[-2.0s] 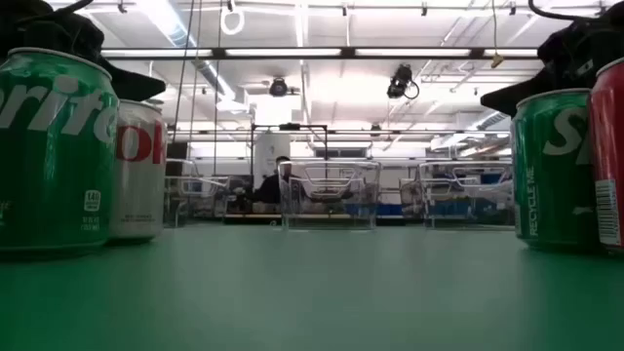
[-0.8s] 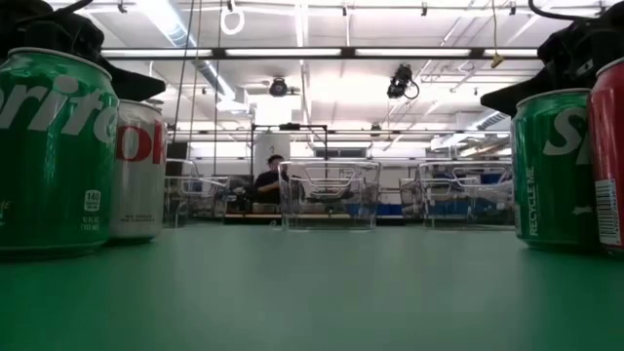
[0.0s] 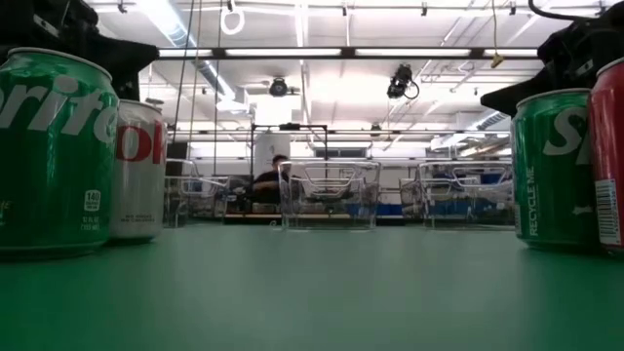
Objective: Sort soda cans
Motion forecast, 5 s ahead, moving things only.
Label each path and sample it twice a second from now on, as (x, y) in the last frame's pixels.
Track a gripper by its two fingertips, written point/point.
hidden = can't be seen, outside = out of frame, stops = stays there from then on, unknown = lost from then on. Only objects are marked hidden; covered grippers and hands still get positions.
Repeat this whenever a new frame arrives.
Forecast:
robot's left gripper: (158, 50)/(157, 48) (185, 70)/(178, 59) (199, 29)/(188, 9) (172, 57)/(164, 40) (89, 112)/(78, 95) (62, 120)/(42, 87) (59, 115)/(44, 76) (45, 137)/(20, 107) (69, 151)/(41, 136) (65, 180)/(34, 172) (51, 177)/(21, 174)

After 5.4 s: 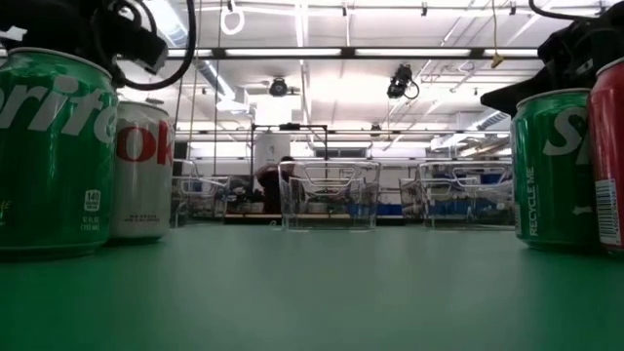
red Coca-Cola can: hidden (172, 64) (231, 72) (304, 102) (328, 142) (330, 181) (336, 188) stops
robot's left gripper: (75, 135)/(53, 131) (133, 91)/(127, 82) (233, 80)/(243, 66) (310, 106)/(321, 97) (316, 172)/(326, 169) (322, 190)/(330, 188) (320, 191)/(326, 191) (330, 152)/(337, 150) (341, 91)/(343, 90) (415, 31)/(415, 31) (456, 30)/(456, 30)
robot's right gripper: (482, 100)/(480, 101) (482, 100)/(480, 101) (482, 100)/(480, 101) (482, 100)/(480, 101) (482, 100)/(480, 101) (482, 100)/(480, 101) (481, 99)/(480, 100) (481, 99)/(480, 100) (481, 97)/(480, 98) (481, 75)/(480, 77) (480, 72)/(478, 74)

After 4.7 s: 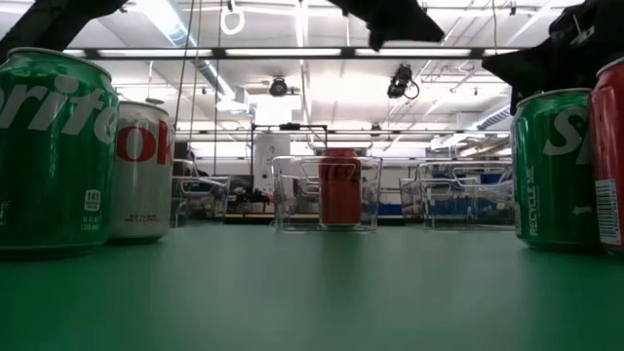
red Coca-Cola can: (616, 156) (616, 156) (616, 156) (616, 156) (616, 156) (616, 156) (616, 156) (616, 156) (617, 157) (617, 135) (555, 53)
robot's left gripper: (442, 35)/(442, 35) (435, 8)/(435, 8) outside outside outside outside outside outside outside outside outside
robot's right gripper: (482, 64)/(480, 66) (479, 69)/(477, 73) (486, 32)/(473, 50) outside/(468, 13) outside outside/(616, 5) outside outside outside outside outside

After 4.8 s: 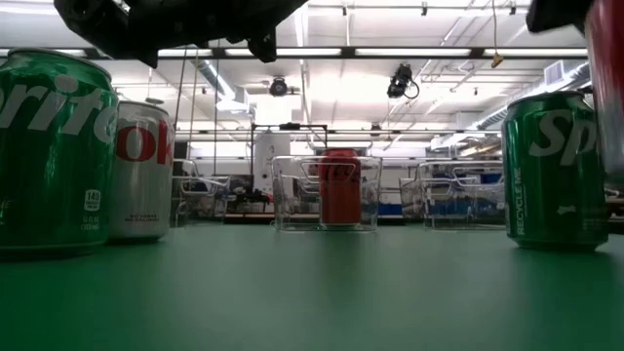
red Coca-Cola can: (615, 83) (465, 8) (366, 74) (360, 112) (354, 150) (348, 188) hidden hidden hidden hidden hidden
robot's left gripper: outside outside (280, 11)/(280, 11) (280, 43)/(280, 43) (279, 53)/(279, 53) (278, 55)/(278, 55) (277, 62)/(277, 62) (278, 58)/(278, 58) stops
robot's right gripper: outside outside (355, 61)/(370, 72) (336, 120)/(348, 126) (342, 166)/(350, 170) (340, 176)/(349, 178) (333, 175)/(341, 178) (343, 147)/(349, 150) (362, 72)/(366, 81) (480, 73)/(480, 74) (558, 63)/(552, 87)

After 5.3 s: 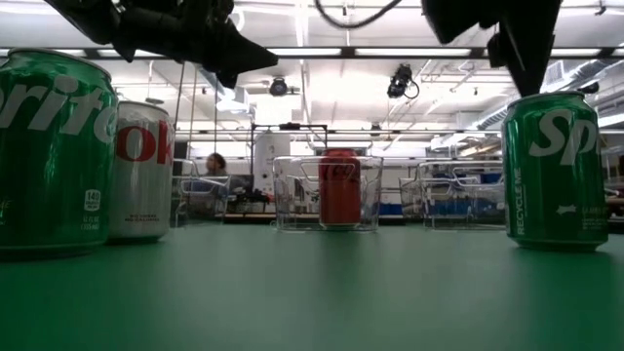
green Sprite can: (555, 172) (556, 174) (578, 208) (603, 208) (602, 208) (585, 208) (581, 209) (581, 209) (584, 174) (517, 110) (469, 106)
robot's left gripper: (277, 61)/(277, 60) (277, 62)/(277, 62) (277, 62)/(277, 61) (276, 66)/(276, 65) (276, 65)/(276, 64) (276, 65)/(276, 65) (274, 71)/(274, 71) stops
robot's right gripper: (538, 75)/(534, 105) (548, 125)/(527, 146) (581, 126)/(549, 136) outside (619, 163)/outside (546, 167)/(610, 172) (548, 214)/(622, 207) (558, 247)/(619, 228) (580, 214)/(622, 195) (510, 123)/(538, 120) (443, 126)/(472, 131)

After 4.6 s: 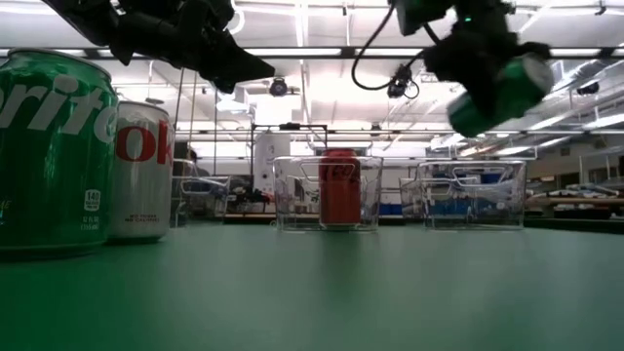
green Sprite can: (500, 96) (461, 109) (457, 70) (452, 31) (439, 0) (431, 0) (433, 0) (456, 9) (483, 20) (589, 112) (620, 154)
robot's left gripper: (274, 72)/(273, 72) (272, 78)/(271, 78) (265, 90)/(265, 89) (305, 38)/(299, 28) (369, 5)/outside (399, 13)/outside (403, 6)/outside (394, 15)/outside (370, 4)/outside (345, 13)/(343, 10) (341, 9)/(340, 8)
robot's right gripper: (485, 117)/(514, 117) (445, 119)/(474, 127) (487, 44)/(524, 71) outside/(533, 43) outside outside outside outside outside/(522, 48) outside outside

